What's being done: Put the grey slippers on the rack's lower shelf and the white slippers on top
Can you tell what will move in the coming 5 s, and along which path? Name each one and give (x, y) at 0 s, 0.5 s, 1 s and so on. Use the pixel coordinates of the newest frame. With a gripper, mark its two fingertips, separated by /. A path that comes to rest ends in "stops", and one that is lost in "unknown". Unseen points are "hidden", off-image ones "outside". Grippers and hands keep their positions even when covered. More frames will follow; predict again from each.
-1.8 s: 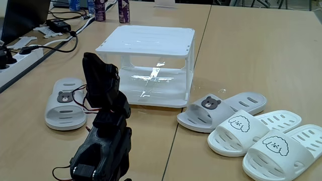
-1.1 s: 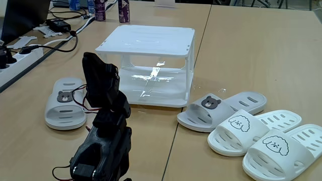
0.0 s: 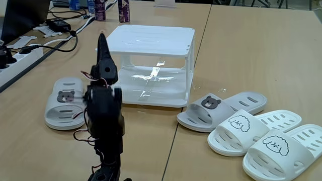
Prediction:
grey bear slipper: (66, 104) (66, 104) (66, 104) (66, 104) (66, 104) (66, 104) (63, 101) (62, 97) (88, 96) (116, 92) (118, 87)
gripper: (103, 35)/(103, 35) (77, 99)/(77, 99) (61, 105)/(61, 111) (64, 93)/(64, 106) (61, 93)/(61, 105) (62, 92)/(61, 107) (71, 86)/(70, 89) (69, 68)/(69, 69) (96, 77)/(96, 78) (120, 82)/(120, 82) (126, 70)/(126, 70)

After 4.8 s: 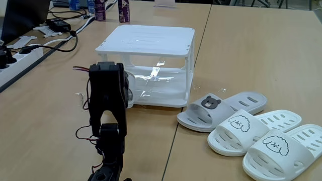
grey bear slipper: (116, 90) (122, 83) (123, 82) stops
gripper: (122, 71)/(122, 71) (128, 63)/(128, 63) (129, 60)/(129, 60) (130, 66)/(127, 77) (129, 68)/(126, 82) (125, 59)/(122, 72) (109, 72)/(109, 72) (169, 111)/(169, 111) (197, 99)/(194, 108) (212, 92)/(210, 101) (218, 94)/(218, 94)

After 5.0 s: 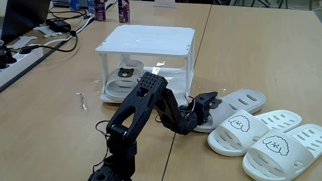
grey bear slipper: (221, 111) (218, 97) (200, 87) (178, 93) (171, 104) (162, 99) (151, 92) (158, 82) (164, 81) (165, 80) (163, 86)
gripper: (218, 94)/(218, 94) (222, 68)/(222, 69) (195, 80)/(195, 80) (168, 84)/(168, 85) (166, 87)/(166, 87) (142, 83)/(142, 83) (141, 77)/(141, 77) (155, 64)/(155, 65) (160, 59)/(160, 59) (162, 63)/(162, 65) (175, 72)/(172, 83)

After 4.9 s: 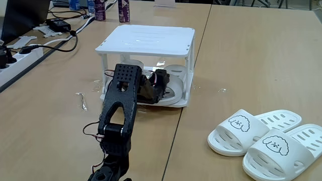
white dog slipper: (253, 132) (253, 132) (253, 132) (253, 132) (253, 132) (253, 131) (258, 130) (264, 119) (270, 70) (219, 32) (138, 9)
gripper: (166, 72)/(164, 82) (171, 72)/(168, 83) (156, 62)/(156, 63) (185, 109)/(185, 109) (221, 118)/(219, 124) (240, 113)/(237, 121) (255, 116)/(252, 124) (262, 110)/(259, 117) (270, 61)/(270, 61) (241, 5)/(241, 6) outside

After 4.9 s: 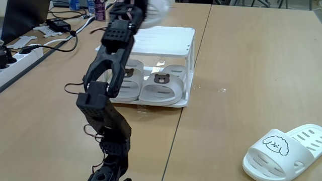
white dog slipper: (148, 8) (96, 14) (116, 20) (123, 27) (126, 31) (126, 33) stops
white dog slipper: (286, 153) (286, 153) (286, 153) (286, 153) (286, 153) (286, 153) (286, 153) (286, 153) (286, 153) (286, 152) (297, 149)
gripper: outside outside (119, 4)/(119, 5) (130, 10)/(129, 13) (129, 14)/(127, 28) (128, 10)/(124, 28) outside/(140, 4) (159, 59)/(158, 59) (211, 123)/(211, 123) (262, 153)/(258, 161) (278, 139)/(274, 151)

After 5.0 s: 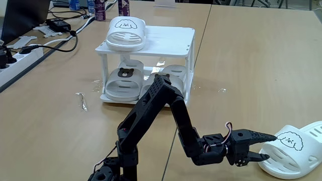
white dog slipper: (297, 149) (298, 148) (299, 147) (308, 137) (296, 37) (211, 15) (166, 19) (170, 27) (168, 30) (167, 33) (166, 35)
gripper: (278, 139)/(274, 151) (283, 131)/(279, 142) (303, 130)/(299, 141) (320, 121)/(319, 122) (301, 15)/(301, 16) outside outside (172, 9)/(172, 10) (169, 15)/(169, 15) (169, 16)/(166, 30) (162, 17)/(159, 32)

